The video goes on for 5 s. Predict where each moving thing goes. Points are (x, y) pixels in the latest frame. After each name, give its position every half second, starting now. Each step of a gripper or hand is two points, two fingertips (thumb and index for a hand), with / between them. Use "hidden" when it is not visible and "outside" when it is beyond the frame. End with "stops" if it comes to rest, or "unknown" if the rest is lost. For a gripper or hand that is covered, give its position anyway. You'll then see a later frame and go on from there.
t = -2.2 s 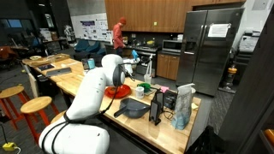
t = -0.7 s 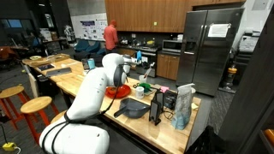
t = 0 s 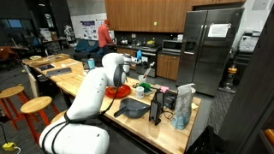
hand on the left: (115, 44)/(116, 44) (112, 40)/(113, 41) (110, 38)/(112, 39) (110, 39)/(111, 39) (108, 41)/(110, 41) (108, 43)/(109, 44) (108, 42)/(109, 43) (108, 42)/(109, 43) outside outside outside
gripper: (153, 66)/(153, 67) (153, 66)/(153, 67) (153, 66)/(153, 67) (152, 66)/(152, 68) (150, 65)/(151, 68) (148, 59)/(149, 63) (147, 52)/(148, 57) (145, 46)/(146, 51) (141, 43)/(142, 48) (136, 40)/(137, 46) (128, 43)/(129, 49)

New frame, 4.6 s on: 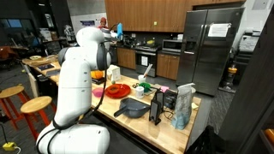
yellow bowl: hidden hidden hidden (151, 36) (185, 40) (220, 44) hidden hidden hidden hidden hidden
hand on the left: outside outside outside (150, 35)/(152, 38) (183, 39)/(185, 41) (217, 42)/(219, 45) outside outside outside outside outside
hand on the right: outside outside outside (153, 36)/(153, 39) (187, 40)/(188, 42) (221, 43)/(223, 46) outside outside outside outside outside
gripper: (135, 41)/(135, 47) (126, 45)/(127, 51) (123, 53)/(124, 60) (122, 59)/(121, 66) (120, 65)/(118, 73) (118, 70)/(115, 78) (113, 71)/(110, 79) (108, 70)/(106, 78) stops

